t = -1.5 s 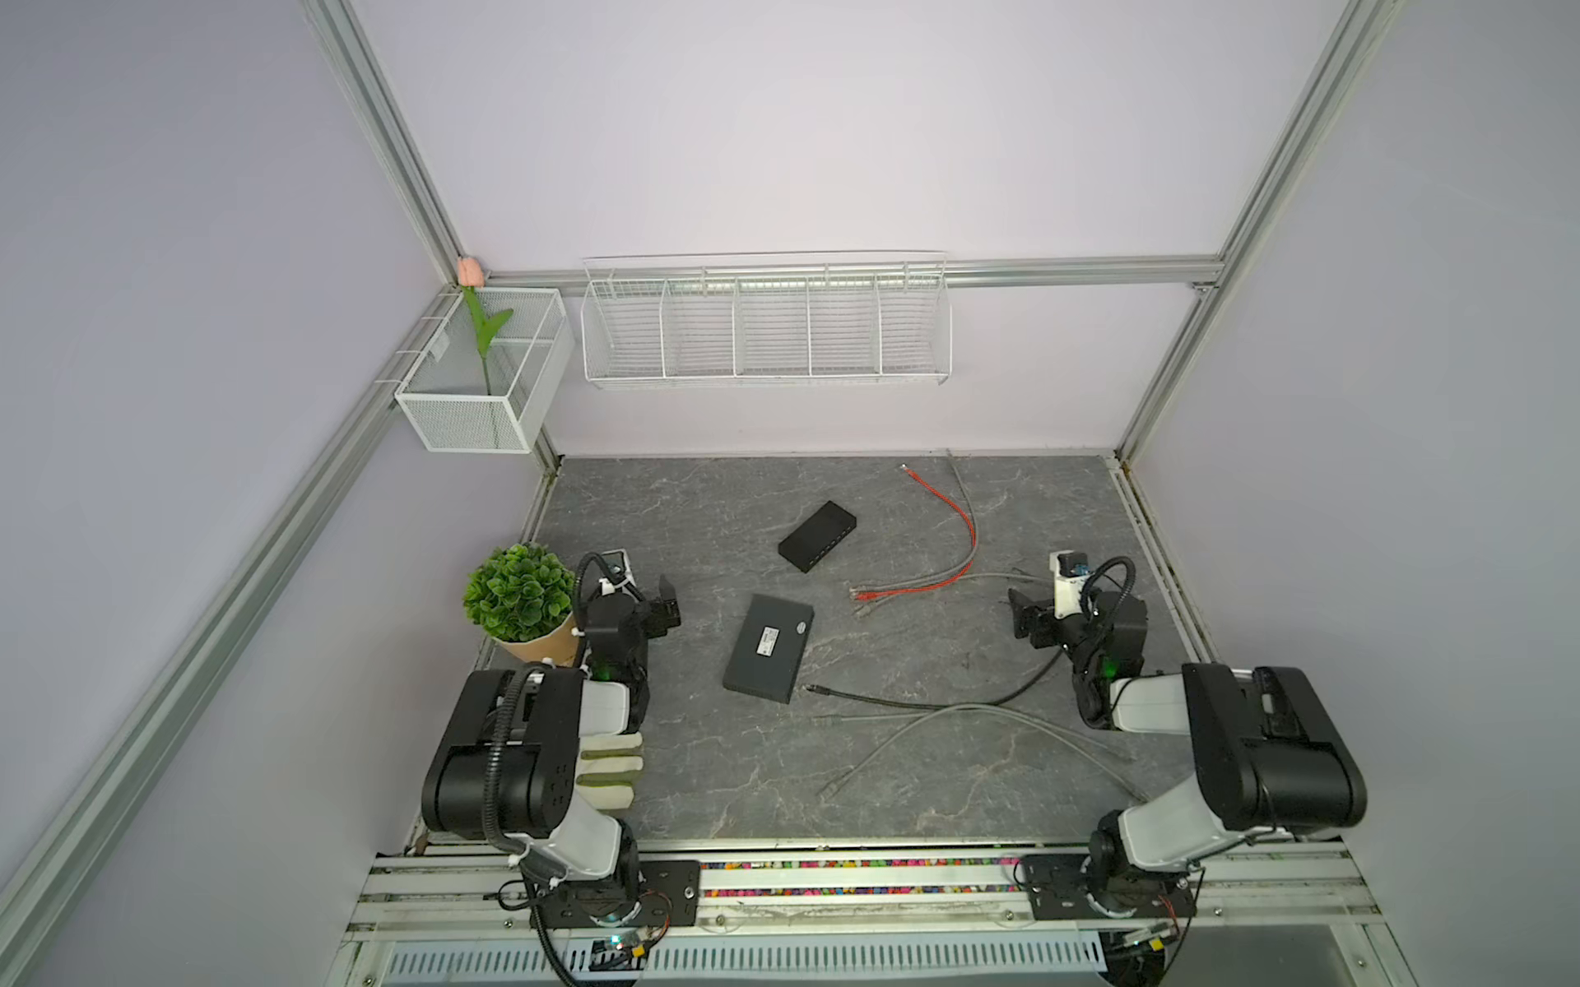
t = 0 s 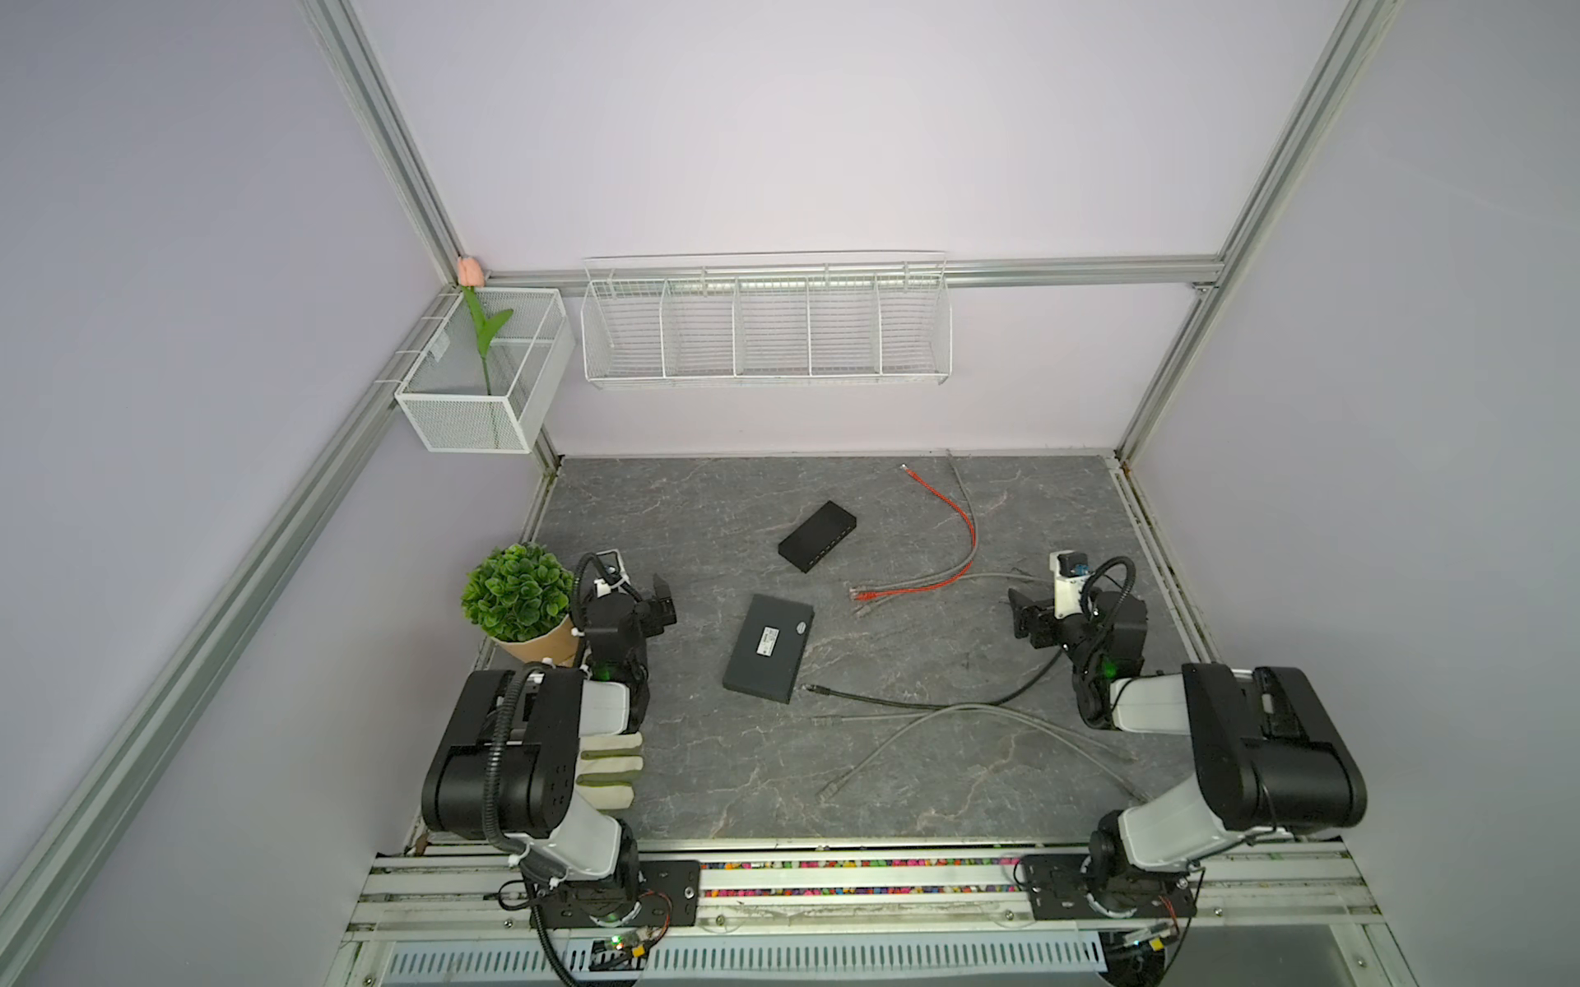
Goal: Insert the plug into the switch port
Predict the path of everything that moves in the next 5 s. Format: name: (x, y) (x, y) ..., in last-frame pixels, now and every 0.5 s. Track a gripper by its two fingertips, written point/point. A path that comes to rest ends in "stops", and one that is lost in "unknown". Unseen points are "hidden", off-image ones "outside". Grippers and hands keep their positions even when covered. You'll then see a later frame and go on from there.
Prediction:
left gripper: (617, 582)/(659, 580) (612, 555)/(659, 550) (607, 528)/(659, 521) (733, 627)/(753, 646) (748, 632)/(770, 651) (743, 627)/(763, 649) (750, 609)/(775, 629) (743, 639)/(763, 664) stops
right gripper: (1010, 592)/(1047, 592) (1025, 553)/(1070, 553) (1039, 513)/(1094, 513) (928, 600)/(975, 570) (849, 683)/(876, 661) (829, 674)/(854, 656) (827, 637)/(852, 622) (820, 696)/(839, 676) (815, 691)/(834, 676) stops

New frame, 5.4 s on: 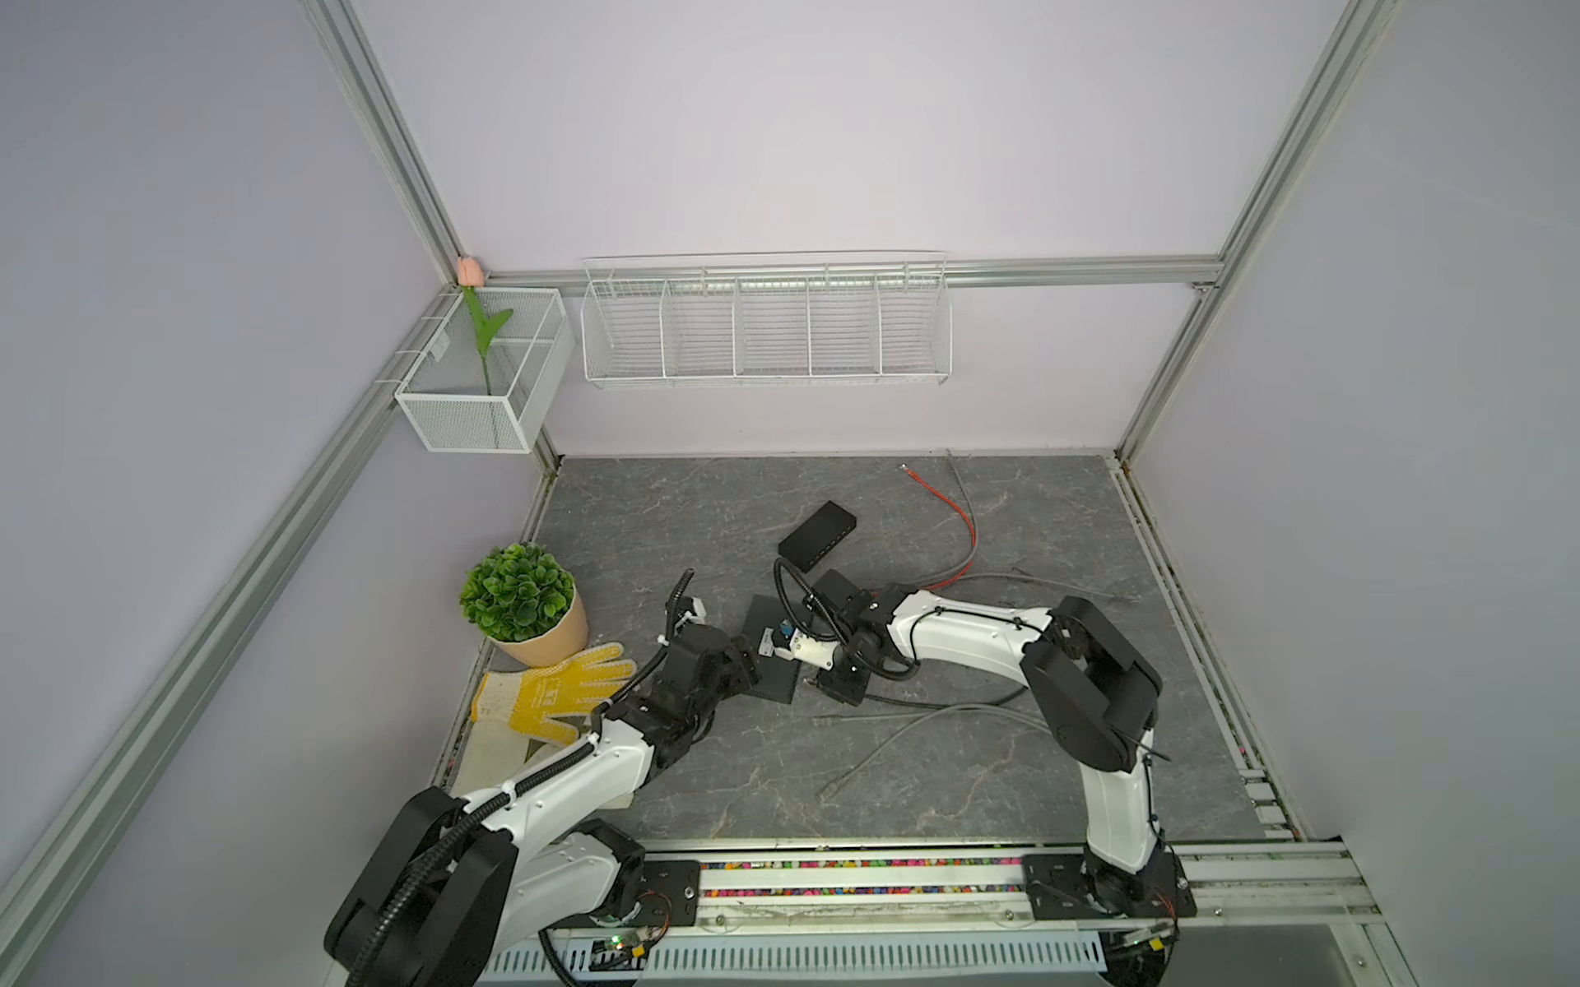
left gripper: (738, 649)/(758, 674) (733, 639)/(748, 666) (765, 642)/(783, 671) (807, 615)/(833, 641) (827, 614)/(848, 638) (841, 614)/(856, 633) (853, 614)/(861, 625) (859, 634)/(864, 646) (866, 656)/(866, 670) (871, 667)/(871, 680) (874, 671)/(874, 681)
right gripper: (820, 691)/(827, 686) (832, 681)/(839, 676) (876, 669)/(884, 664) (881, 671)/(888, 666) (880, 673)/(887, 666) (880, 672)/(889, 664) (883, 669)/(895, 659) (887, 683)/(898, 657) (891, 699)/(901, 654) (883, 705)/(890, 662) (877, 708)/(880, 677)

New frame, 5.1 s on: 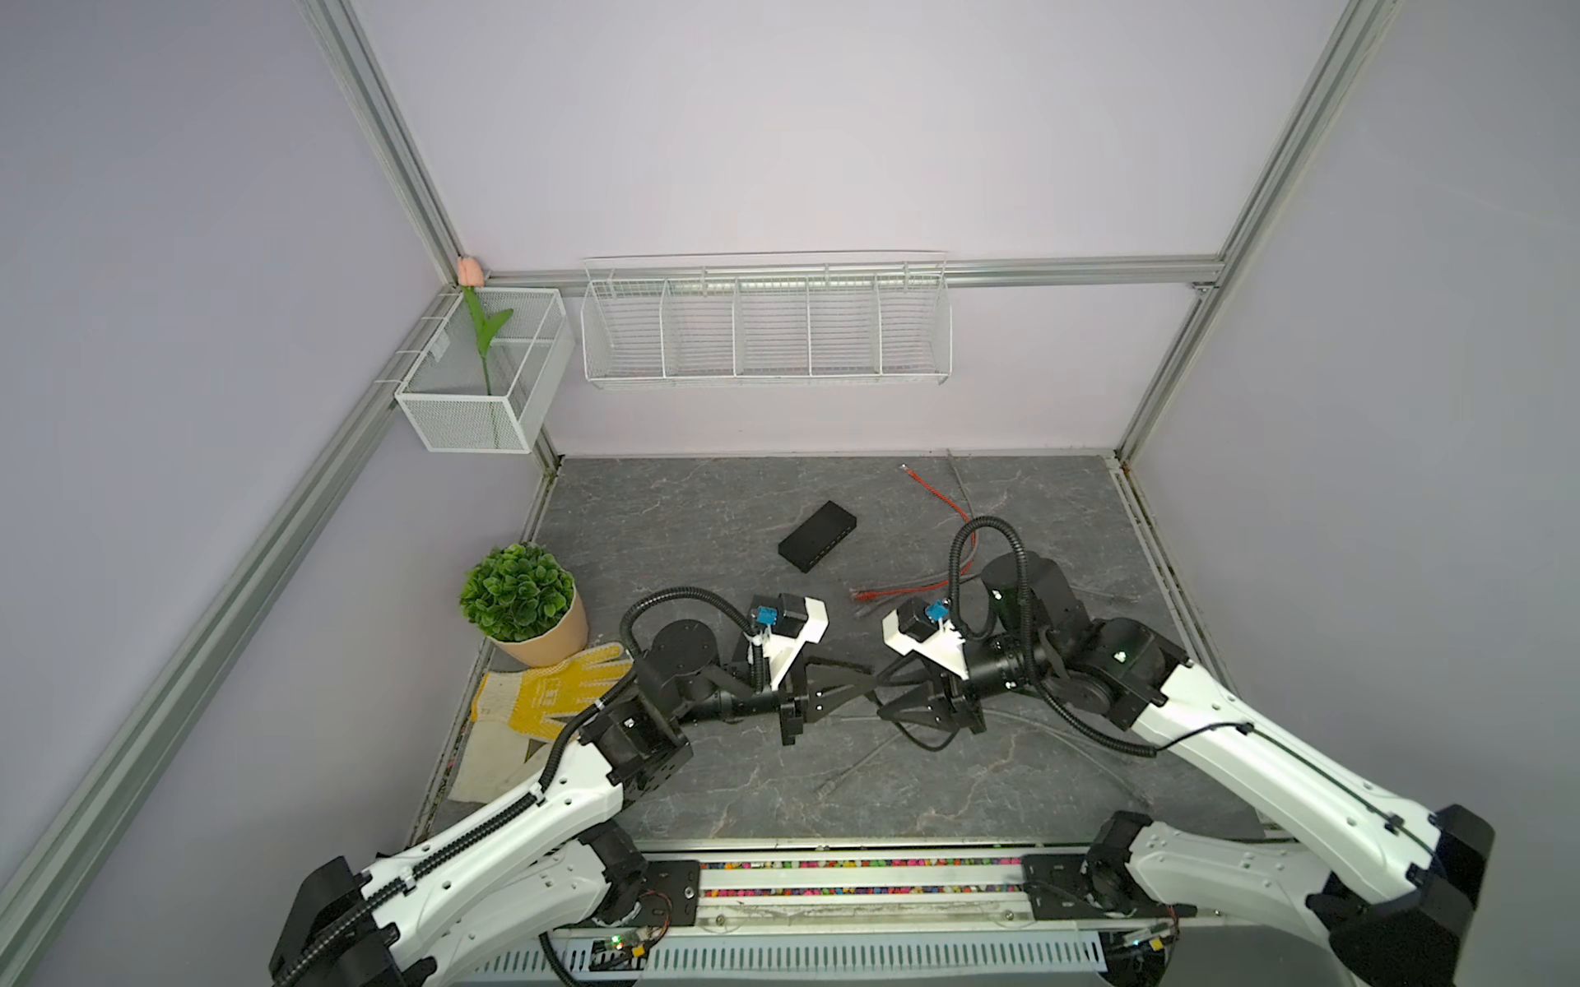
black ethernet cable: (953, 728) (953, 728) (953, 728) (956, 723) (974, 698) (981, 694) (983, 696) (970, 698) (953, 701) stops
left gripper: (874, 671)/(874, 681) (874, 669)/(874, 681) (853, 639)/(871, 676) (824, 613)/(854, 666) (759, 608)/(776, 639) (743, 600)/(756, 624) (763, 585)/(778, 607) (750, 597)/(763, 619) (746, 614)/(755, 642) stops
right gripper: (876, 708)/(879, 679) (874, 706)/(876, 688) (878, 696)/(881, 683) (876, 684)/(880, 674) (852, 661)/(858, 653) (849, 654)/(857, 646) (854, 654)/(862, 646) (837, 664)/(844, 656) (817, 666)/(825, 659) stops

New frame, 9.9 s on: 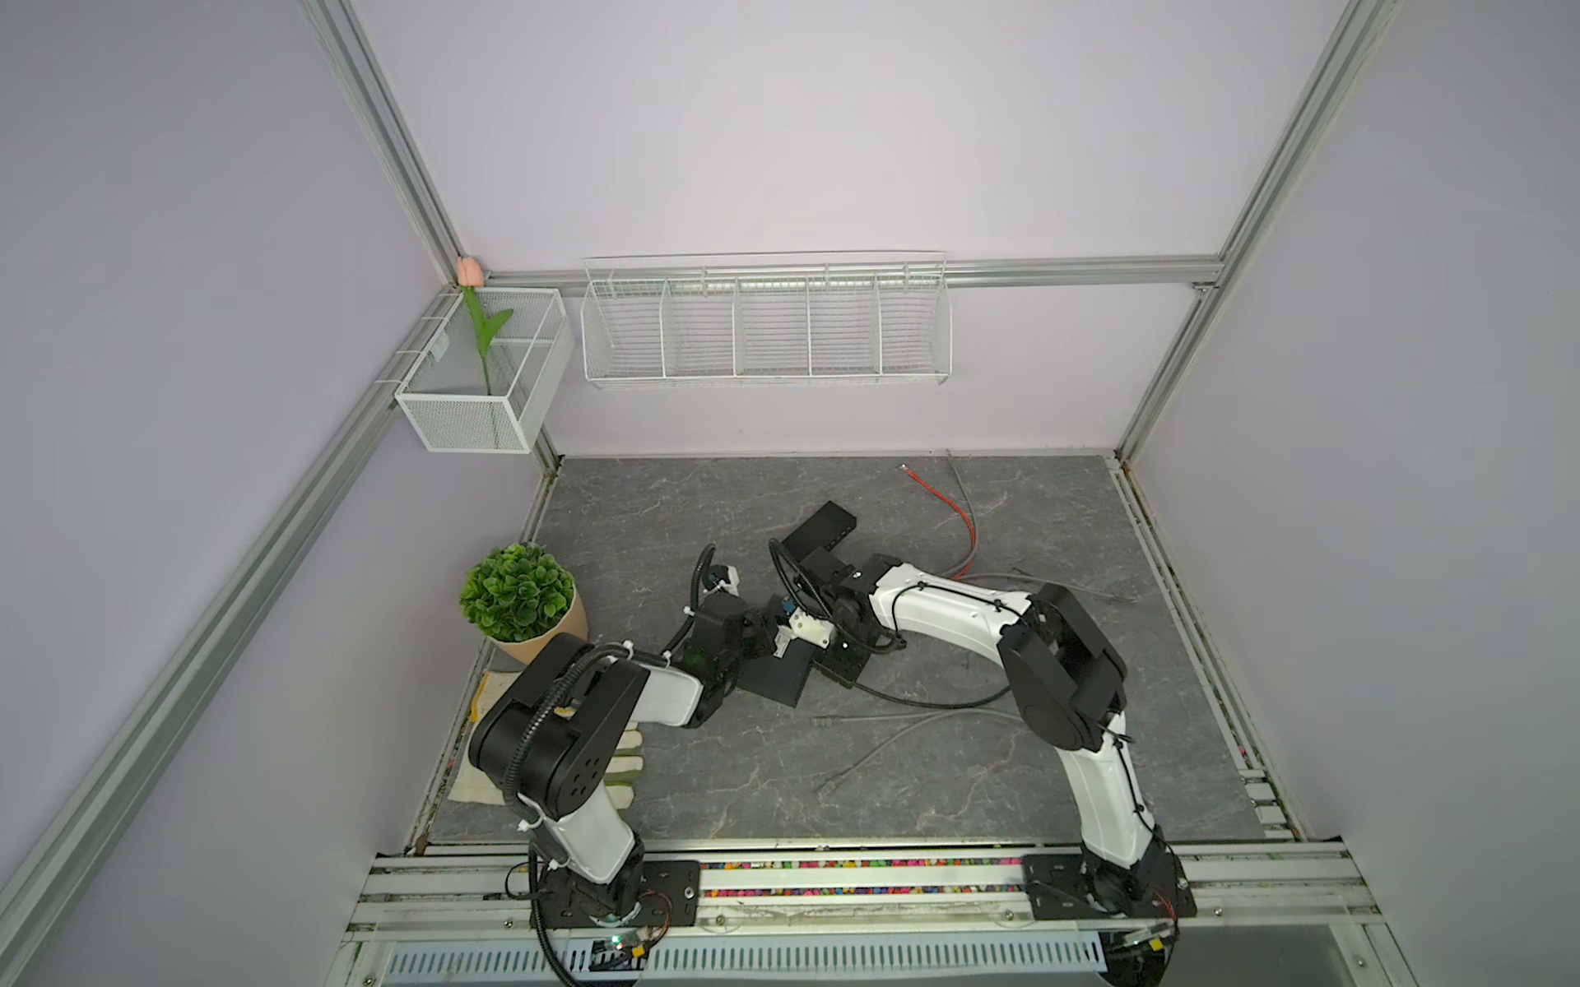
gray ethernet cable: (983, 708) (983, 708) (983, 708) (983, 708) (983, 708) (983, 708) (980, 710) (964, 727) (957, 736) stops
left gripper: (765, 609)/(783, 632) (765, 613)/(782, 635) (759, 619)/(776, 647) (753, 643)/(770, 670) (771, 684)/(788, 694) (773, 691)/(793, 701) (777, 692)/(797, 702) (778, 679)/(800, 686) (802, 649)/(819, 657) (820, 649)/(833, 658) (825, 645)/(835, 653)
right gripper: (815, 666)/(822, 659) (813, 662)/(821, 655) (806, 654)/(814, 646) (815, 665)/(829, 652) (830, 723)/(844, 708) (832, 737)/(843, 723) (831, 725)/(839, 716) (840, 688)/(847, 680) (828, 654)/(835, 646) (835, 669)/(840, 658) (839, 679)/(844, 658)

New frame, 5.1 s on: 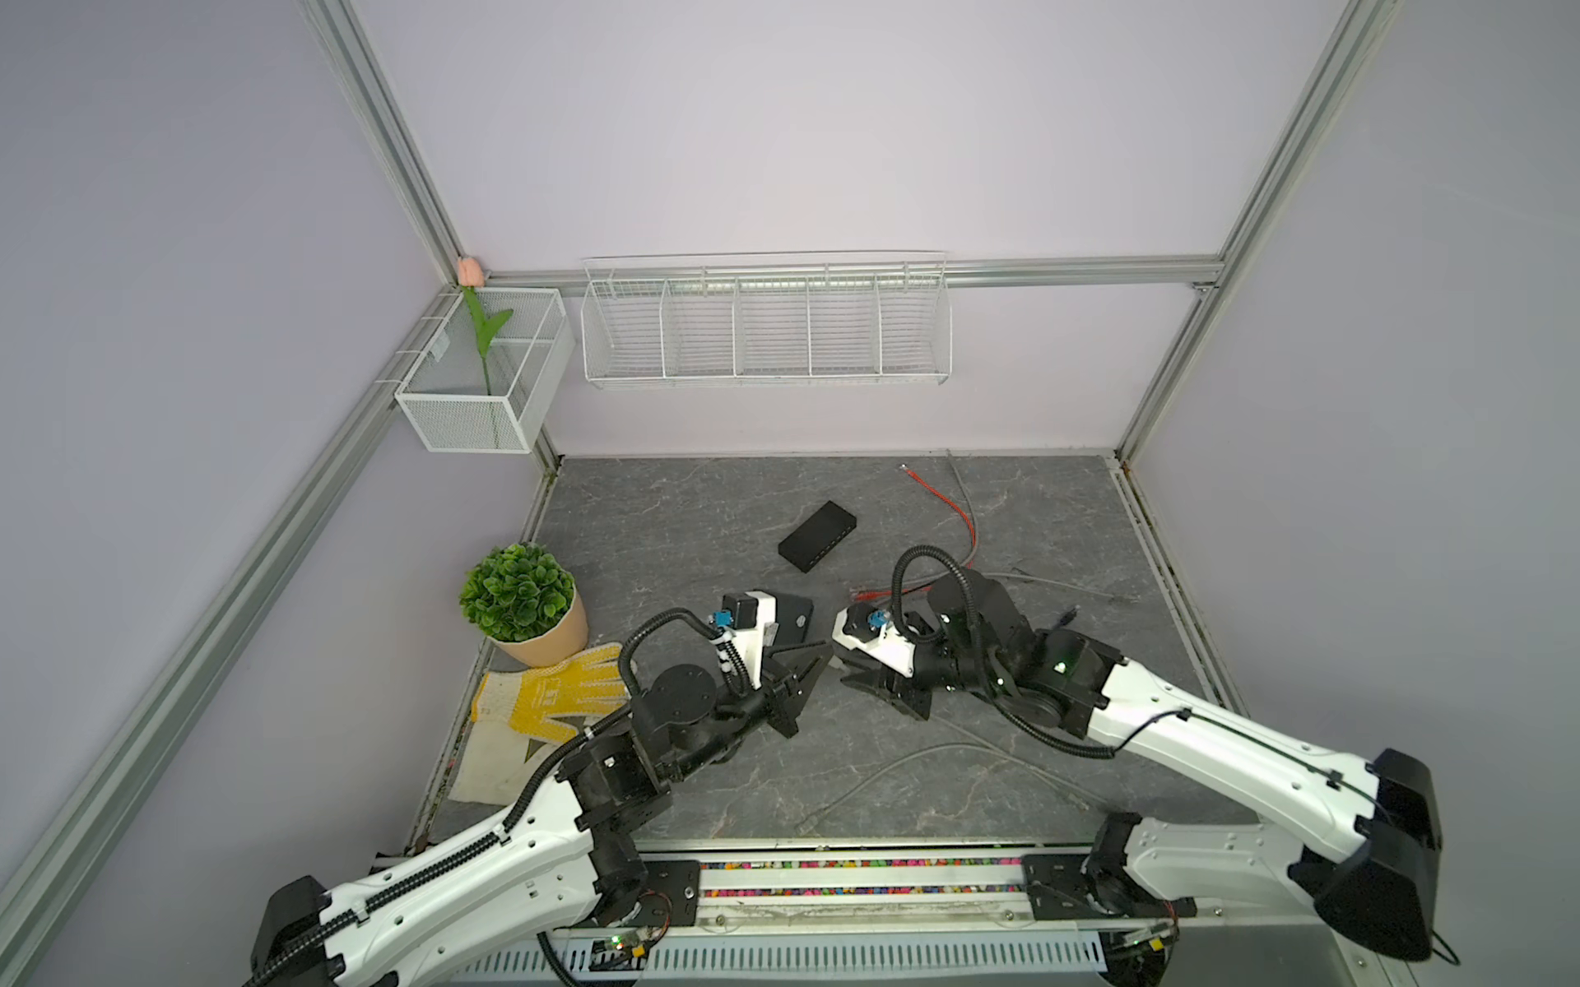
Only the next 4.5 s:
left gripper: (825, 644)/(834, 651) (822, 632)/(834, 639) (817, 634)/(829, 642) (809, 634)/(821, 642) (804, 634)/(817, 642) (792, 632)/(808, 641) (742, 623)/(762, 624) (691, 614)/(716, 607) (706, 622)/(727, 629) (720, 629)/(739, 650)
right gripper: (839, 681)/(844, 656) (859, 669)/(866, 651) (862, 686)/(872, 674) (864, 705)/(871, 696) (861, 703)/(868, 695) (857, 698)/(864, 691) (846, 687)/(853, 680) (834, 676)/(842, 669) (825, 678)/(833, 671) (816, 680)/(823, 673)

